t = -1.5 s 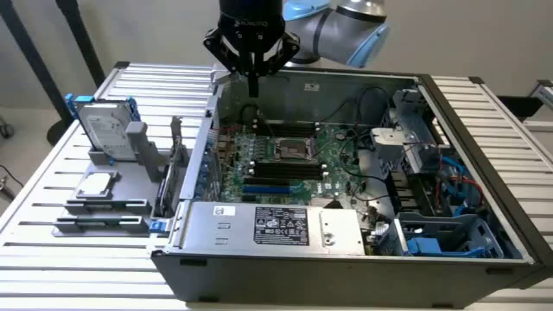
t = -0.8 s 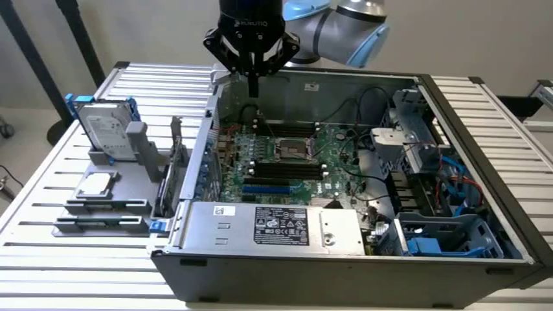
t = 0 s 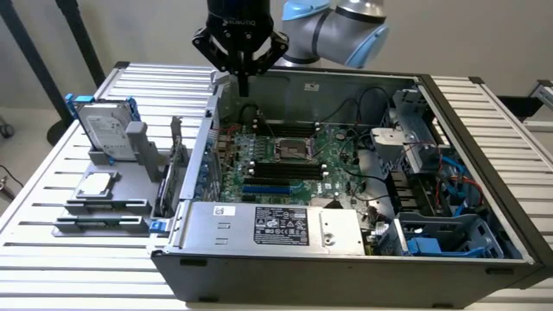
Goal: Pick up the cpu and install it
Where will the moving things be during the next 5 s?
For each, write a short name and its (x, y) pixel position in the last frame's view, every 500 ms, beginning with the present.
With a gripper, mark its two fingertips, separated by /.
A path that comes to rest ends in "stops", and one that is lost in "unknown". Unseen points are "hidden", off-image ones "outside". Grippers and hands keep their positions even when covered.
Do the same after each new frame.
gripper: (246, 94)/(245, 94) (231, 93)/(231, 93) (217, 94)/(216, 94) (203, 94)/(202, 94) (188, 95)/(188, 95) (174, 96)/(174, 96) (160, 97)/(160, 97) (146, 98)/(145, 98) (132, 98)/(131, 98) (117, 99)/(117, 99) (103, 99)/(103, 99)

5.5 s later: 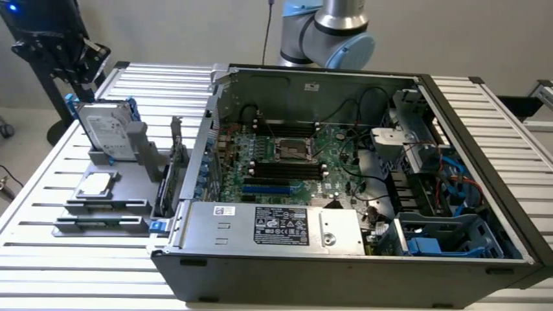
gripper: (89, 100)/(89, 100) (75, 100)/(75, 100) (72, 100)/(71, 100) (71, 100)/(71, 100) (71, 100)/(71, 100) (71, 100)/(71, 100) (74, 100)/(68, 100) (81, 100)/(60, 99) (87, 102)/(53, 100) (90, 108)/(52, 105) (90, 115)/(53, 112)

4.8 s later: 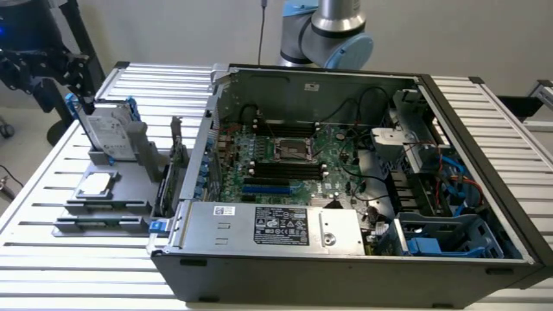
gripper: (90, 112)/(52, 110) (90, 119)/(53, 116) (92, 124)/(53, 122) (94, 127)/(55, 127) (96, 131)/(58, 132) (97, 136)/(60, 136) (98, 141)/(62, 141) (100, 145)/(64, 145) (101, 149)/(65, 149) (102, 153)/(67, 152) (103, 157)/(68, 157)

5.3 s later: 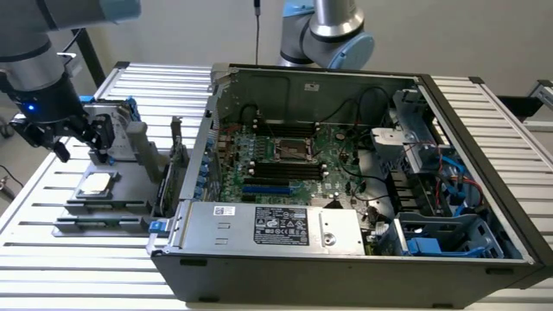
gripper: (103, 160)/(69, 160) (104, 167)/(69, 167) (105, 172)/(70, 172) (109, 176)/(74, 176) (111, 179)/(77, 179) (113, 182)/(79, 182) stops

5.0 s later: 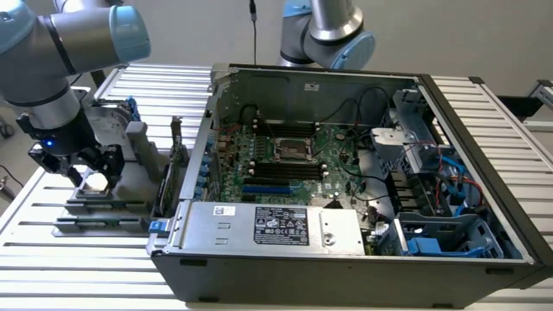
square silver CPU: (95, 184) (95, 184) (95, 184) (95, 184) (95, 184) (94, 183) (92, 178) (88, 170) (86, 162) (85, 154) (86, 145)
gripper: (114, 184)/(81, 184) (114, 184)/(81, 184) (112, 185)/(84, 184) (110, 185)/(86, 185) (110, 185)/(86, 185) (110, 185)/(86, 184) (107, 180)/(82, 180) (103, 173)/(77, 172) (102, 165)/(76, 164) (102, 156)/(75, 156) (103, 148)/(75, 147)

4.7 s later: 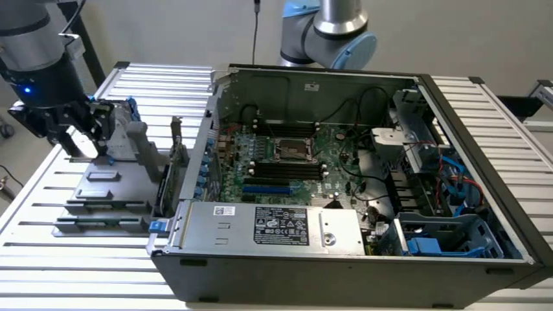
square silver CPU: (85, 151) (87, 141) (92, 132) (100, 122) (108, 112) (123, 112) (139, 112) (154, 112) (169, 113) (185, 113) (200, 114)
gripper: (102, 153)/(75, 152) (103, 144)/(74, 143) (108, 134)/(79, 133) (117, 124)/(86, 123) (127, 115)/(95, 113) (141, 114)/(110, 113) (157, 115)/(126, 113) (172, 115)/(141, 114) (187, 115)/(156, 114) (202, 116)/(171, 114) (216, 116)/(187, 115)

